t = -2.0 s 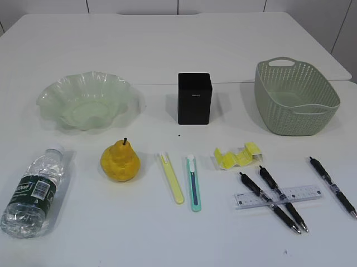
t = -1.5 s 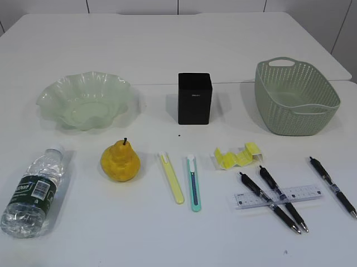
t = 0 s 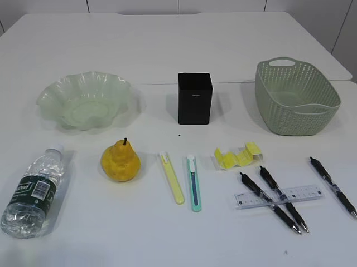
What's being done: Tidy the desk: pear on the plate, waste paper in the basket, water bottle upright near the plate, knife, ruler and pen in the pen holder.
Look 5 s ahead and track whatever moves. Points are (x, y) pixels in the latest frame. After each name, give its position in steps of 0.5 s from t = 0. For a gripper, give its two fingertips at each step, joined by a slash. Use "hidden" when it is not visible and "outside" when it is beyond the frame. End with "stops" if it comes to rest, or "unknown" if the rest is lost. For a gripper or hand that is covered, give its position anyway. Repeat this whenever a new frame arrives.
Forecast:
yellow pear: (120, 161) (120, 161) (120, 161) (120, 161) (120, 161) (120, 161) (120, 162) (121, 162) (122, 162) (122, 125) (98, 93)
robot's left gripper: outside outside outside (13, 72)/(40, 84) (107, 113)/(129, 127) (114, 134)/(134, 148) (116, 142)/(136, 156) (118, 144)/(137, 159) (121, 146)/(130, 154) (118, 110)/(128, 117) (69, 55)/(81, 57)

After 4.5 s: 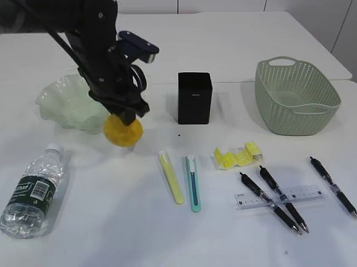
yellow pear: (123, 127) (99, 93) (83, 86) (85, 100) (86, 104) stops
robot's left gripper: (118, 113)/(128, 120) (70, 56)/(83, 58) (75, 77)/(87, 77) (79, 89)/(90, 89) (74, 93)/(94, 93) (56, 43)/(83, 43) (22, 41)/(50, 43) outside/(12, 115) outside outside outside
robot's right gripper: outside outside outside outside outside outside outside outside (351, 151)/outside (269, 110)/(293, 106) (250, 141)/(273, 136)

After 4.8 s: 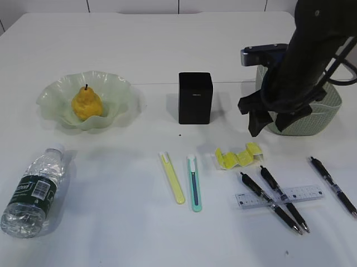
crumpled yellow paper: (238, 157) (238, 157) (238, 157) (236, 159) (243, 135) (263, 75) (298, 68) (297, 90) (300, 108) stops
robot's right gripper: (254, 132)/(276, 128) (246, 155)/(268, 150) (238, 154)/(259, 149) (246, 156)/(253, 154) (248, 135)/(251, 135) (271, 68)/(274, 67) (321, 64)/(325, 64) (310, 86)/(318, 87) (307, 85)/(327, 86) (320, 39)/(343, 41) (330, 77)/(356, 76)

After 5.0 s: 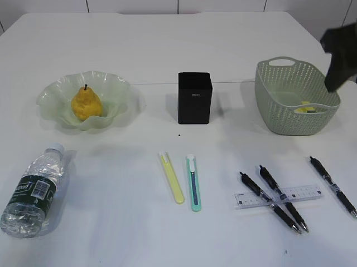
clear water bottle with green label: (35, 192) (35, 192) (35, 192) (35, 192) (35, 192) (35, 192) (35, 192) (35, 192) (36, 192) (36, 191) (38, 186)
robot's left gripper: outside outside outside (9, 150)/(37, 152) (26, 153)/(62, 155) (26, 165)/(61, 167) (30, 178)/(65, 179) (34, 175)/(64, 177) (37, 175)/(60, 176) (38, 175)/(61, 176) (42, 169)/(64, 169)
robot's right gripper: (332, 88)/outside outside outside outside outside outside stops

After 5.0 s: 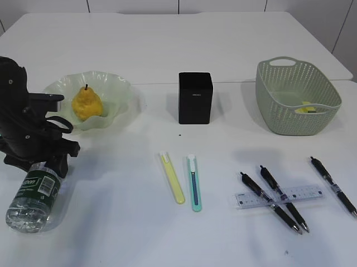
clear water bottle with green label: (39, 187) (31, 173) (27, 147) (40, 125) (54, 110) (68, 113) (83, 119) (98, 125) (108, 128) stops
robot's left gripper: (42, 170)/(64, 171) (32, 163)/(54, 165) (17, 123)/(41, 124) (30, 116)/(52, 119) (50, 95)/(70, 101) (62, 81)/(81, 87) (78, 119)/(96, 125) (99, 117)/(114, 124) (107, 117)/(122, 123) (106, 117)/(124, 125) (106, 119)/(124, 127)

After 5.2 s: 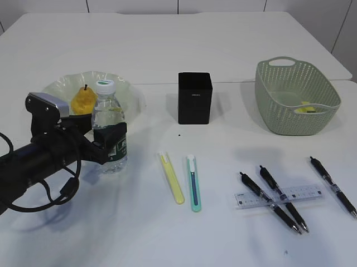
robot's left gripper: (106, 121)/(125, 129) (102, 124)/(124, 133) (97, 100)/(120, 111) (89, 71)/(114, 83) (20, 52)/(49, 57) outside/(5, 83) outside outside outside outside outside

